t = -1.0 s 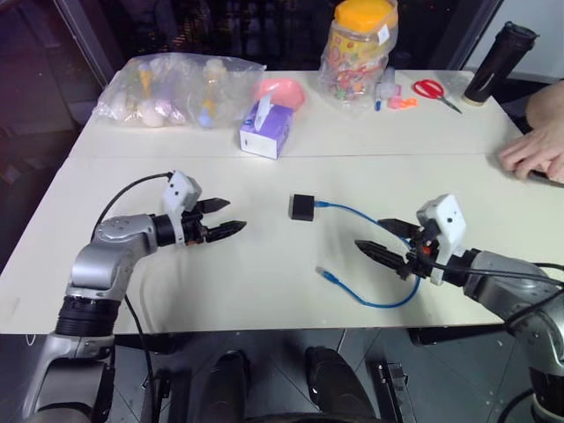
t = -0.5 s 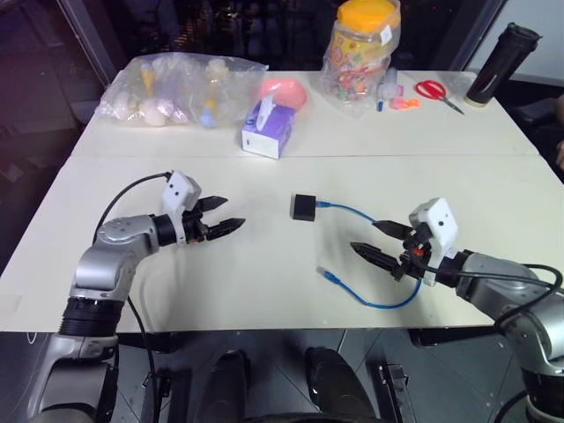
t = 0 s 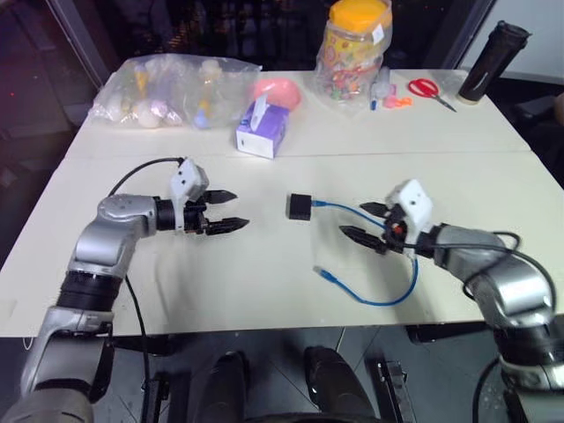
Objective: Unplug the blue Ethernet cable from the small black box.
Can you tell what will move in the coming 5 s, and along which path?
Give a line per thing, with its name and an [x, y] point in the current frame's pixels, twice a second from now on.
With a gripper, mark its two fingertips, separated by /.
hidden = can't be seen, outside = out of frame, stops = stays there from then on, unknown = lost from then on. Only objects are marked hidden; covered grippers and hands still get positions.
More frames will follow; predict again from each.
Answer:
small black box: [302, 207] [302, 207] [310, 189] [300, 167] [302, 167] [285, 204] [285, 204] [285, 204] [282, 184] [280, 157] [281, 157]
blue Ethernet cable: [374, 256] [374, 256] [375, 248] [370, 233] [371, 233] [358, 241] [356, 241] [356, 241] [354, 234] [349, 215] [353, 215]
left gripper: [238, 197]/[249, 221] [240, 195]/[250, 221] [251, 173]/[263, 187] [285, 160]/[292, 167] [292, 161]/[297, 167] [291, 159]/[298, 165] [252, 187]/[258, 197] [229, 182]/[245, 202] [240, 173]/[253, 189] [275, 150]/[280, 159] [282, 157]/[286, 158]
right gripper: [359, 205]/[338, 226] [319, 193]/[309, 209] [326, 179]/[323, 185] [318, 157]/[316, 163] [320, 156]/[318, 163] [320, 143]/[310, 176] [323, 182]/[312, 205] [302, 188]/[295, 206] [301, 176]/[299, 181] [303, 145]/[301, 152] [306, 147]/[304, 155]

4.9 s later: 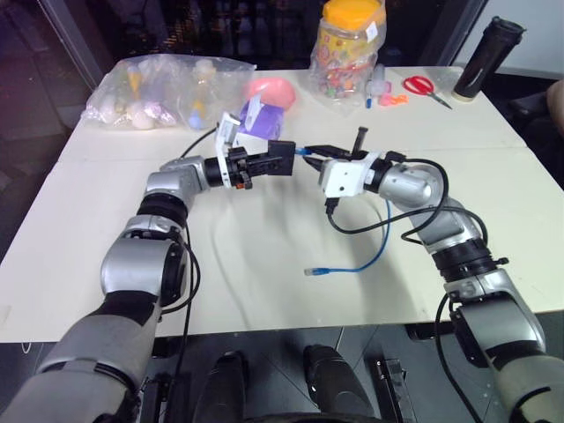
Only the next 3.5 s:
small black box: [280, 158] [284, 154] [290, 155] [293, 158] [293, 155] [289, 158] [307, 172] [322, 181]
blue Ethernet cable: [351, 216] [364, 210] [372, 211] [376, 211] [379, 210] [399, 223] [404, 244] [399, 253]
left gripper: [280, 158]/[284, 160] [290, 155]/[293, 153] [298, 157]/[302, 154] [301, 160]/[305, 157] [300, 157]/[305, 154] [296, 158]/[300, 161] [311, 169]/[316, 178] [325, 177]/[330, 187]
right gripper: [304, 147]/[302, 157] [315, 148]/[312, 146] [320, 146]/[317, 133] [316, 144]/[313, 133] [317, 140]/[314, 133] [363, 148]/[361, 142] [390, 174]/[373, 173] [389, 186]/[355, 201]

